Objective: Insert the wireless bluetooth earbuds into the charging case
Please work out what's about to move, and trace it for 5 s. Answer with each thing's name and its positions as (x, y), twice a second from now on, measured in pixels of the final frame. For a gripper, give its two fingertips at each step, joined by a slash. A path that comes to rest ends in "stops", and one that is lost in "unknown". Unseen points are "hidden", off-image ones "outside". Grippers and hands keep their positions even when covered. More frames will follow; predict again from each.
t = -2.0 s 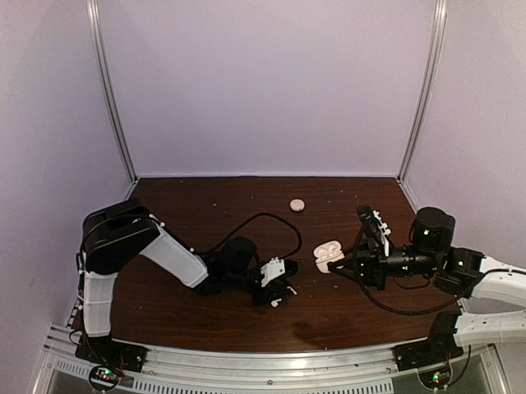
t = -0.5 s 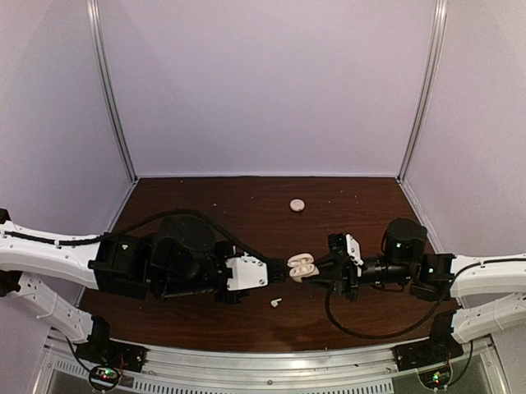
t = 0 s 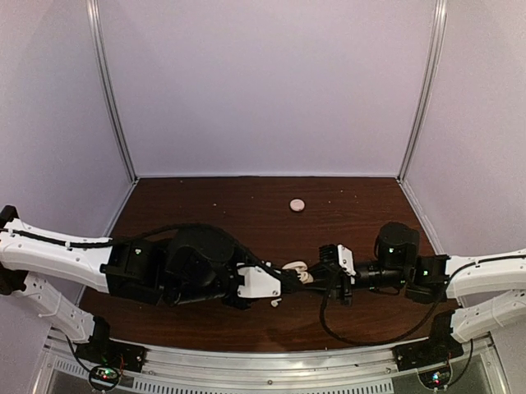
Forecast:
white charging case: (298, 273) (296, 273) (296, 274) (296, 276) (296, 277) (295, 277) (293, 272) (293, 275) (291, 283) (288, 290) (288, 290)
white earbud: hidden hidden hidden hidden hidden hidden (280, 273) (281, 280) (279, 288) (277, 296) (276, 296)
robot's left gripper: (275, 268)/(275, 274) (279, 272)/(279, 279) (280, 272)/(279, 278) (281, 277)/(281, 282) (282, 276)/(281, 283) (286, 281)/(284, 291) (285, 268)/(283, 295) (261, 253)/(263, 289) (269, 264)/(269, 299) (273, 264)/(272, 300) (275, 268)/(274, 302)
robot's right gripper: (297, 287)/(297, 277) (296, 287)/(296, 277) (296, 288)/(296, 278) (295, 291)/(295, 282) (295, 289)/(295, 281) (294, 289)/(295, 280) (293, 283)/(294, 274) (295, 286)/(295, 276) (293, 295)/(291, 284) (291, 303)/(289, 293) (290, 303)/(288, 293)

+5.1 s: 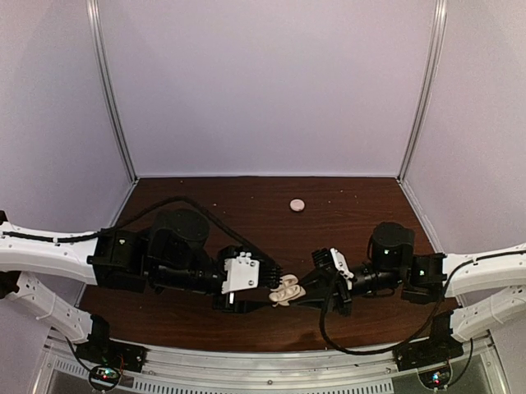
white charging case: (288, 290) (285, 291) (284, 291) (282, 293) (280, 291) (282, 286) (286, 281) (288, 278) stops
white earbud: (275, 296) (274, 296) (272, 298) (271, 299) (269, 297) (273, 290) (276, 285) (278, 283) (280, 284) hidden hidden
robot's left gripper: (276, 269)/(274, 302) (278, 270)/(277, 302) (279, 273)/(277, 304) (282, 272)/(281, 306) (285, 273)/(282, 309) (281, 247)/(279, 300) (254, 233)/(258, 270) (270, 278)/(268, 294) (274, 277)/(274, 288) (275, 278)/(275, 287) (281, 279)/(281, 284)
robot's right gripper: (290, 304)/(288, 293) (286, 305)/(285, 294) (285, 306)/(283, 296) (283, 307)/(282, 296) (282, 308)/(280, 297) (284, 298)/(283, 288) (288, 297)/(286, 286) (290, 289)/(289, 280) stops

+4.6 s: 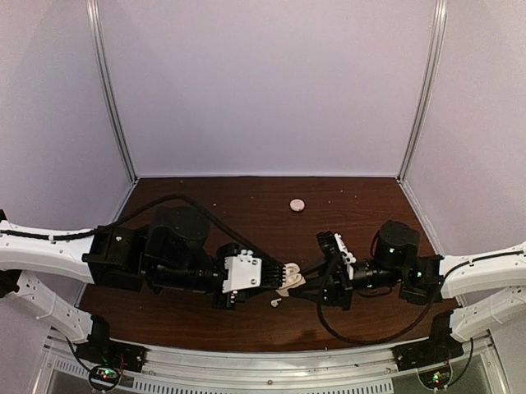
white charging case: (288, 279) (291, 278) (308, 269) (326, 258) (334, 252) stops
white earbud: hidden hidden (302, 272) (320, 259) (330, 252) stops
robot's left gripper: (276, 279)/(276, 287) (282, 278)/(282, 283) (263, 234)/(276, 284) (239, 270)/(261, 299) (256, 295)/(270, 315) (270, 299)/(281, 314) (273, 301)/(281, 311) (274, 297)/(281, 305) (266, 296)/(273, 304) stops
robot's right gripper: (289, 292)/(288, 283) (292, 291)/(291, 282) (305, 282)/(305, 273) (332, 262)/(334, 256) stops

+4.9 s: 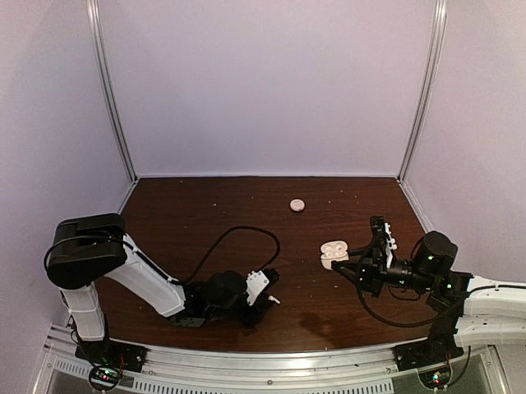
robot's left gripper: (267, 296)/(272, 303) (267, 295)/(272, 303) (270, 297)/(274, 304) (269, 298)/(271, 302) (266, 293)/(269, 297) (271, 281)/(280, 286) (260, 296)/(272, 298) (268, 299)/(281, 301) (270, 303)/(280, 305) stops

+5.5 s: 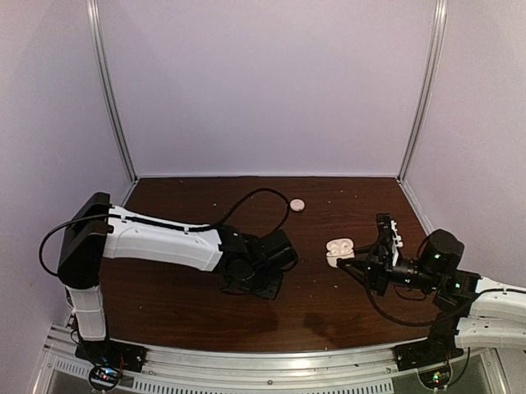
white charging case: (339, 253) (331, 257) (329, 256) (330, 254) (331, 253) (331, 253) (324, 245) (315, 233) (304, 224) (300, 219) (301, 215)
white earbud: (334, 252) (326, 257) (324, 256) (325, 254) (326, 253) (326, 253) (318, 245) (308, 234) (299, 227) hidden hidden
white earbud: hidden hidden hidden (210, 325) (213, 326) (212, 328) (228, 261) (249, 200) (282, 208) (301, 213) (306, 212)
robot's left gripper: (264, 287)/(270, 288) (240, 282)/(245, 283) (210, 314)/(215, 316) (205, 317)/(217, 321) (209, 322)/(217, 325) (212, 325)/(217, 327) (231, 266)/(237, 267) (245, 192)/(250, 195) (286, 206)/(291, 211) (298, 210)/(302, 215) (303, 208)/(308, 213)
robot's right gripper: (338, 261)/(340, 255) (329, 266)/(331, 261) (327, 265)/(329, 259) (329, 263)/(331, 257) (330, 262)/(331, 256) (330, 262)/(331, 256) (327, 260)/(329, 254) (312, 245)/(315, 236) (297, 238)/(301, 228) (293, 230)/(298, 221) (293, 226)/(299, 217)

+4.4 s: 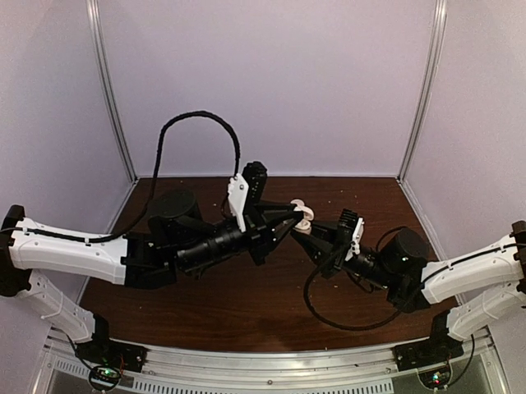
white charging case: (300, 220) (301, 216) (302, 213) (304, 211) (306, 209) (307, 209) (310, 206) (338, 201) (369, 195) (383, 190) (386, 189)
white earbud: hidden hidden hidden hidden hidden hidden (302, 206) (332, 200) (365, 192) (380, 187) (383, 185)
white earbud: (301, 213) (305, 212) (309, 210) (309, 209) (307, 209) (304, 213) (288, 272) (329, 302) (359, 317) (359, 317) hidden
robot's left gripper: (297, 209)/(302, 214) (303, 208)/(307, 213) (304, 207)/(309, 213) (304, 206)/(312, 212) (303, 206)/(316, 217) (301, 209)/(315, 221) (292, 206)/(309, 219) (267, 220)/(286, 238) (303, 284)/(311, 305) (353, 303)/(355, 321) (363, 312)/(364, 326)
robot's right gripper: (293, 230)/(298, 221) (293, 227)/(298, 218) (294, 225)/(299, 216) (296, 222)/(302, 213) (297, 221)/(303, 213) (298, 222)/(304, 214) (304, 218)/(310, 210) (320, 216)/(326, 210) (365, 199)/(371, 197) (377, 194)/(383, 193) (379, 194)/(384, 193)

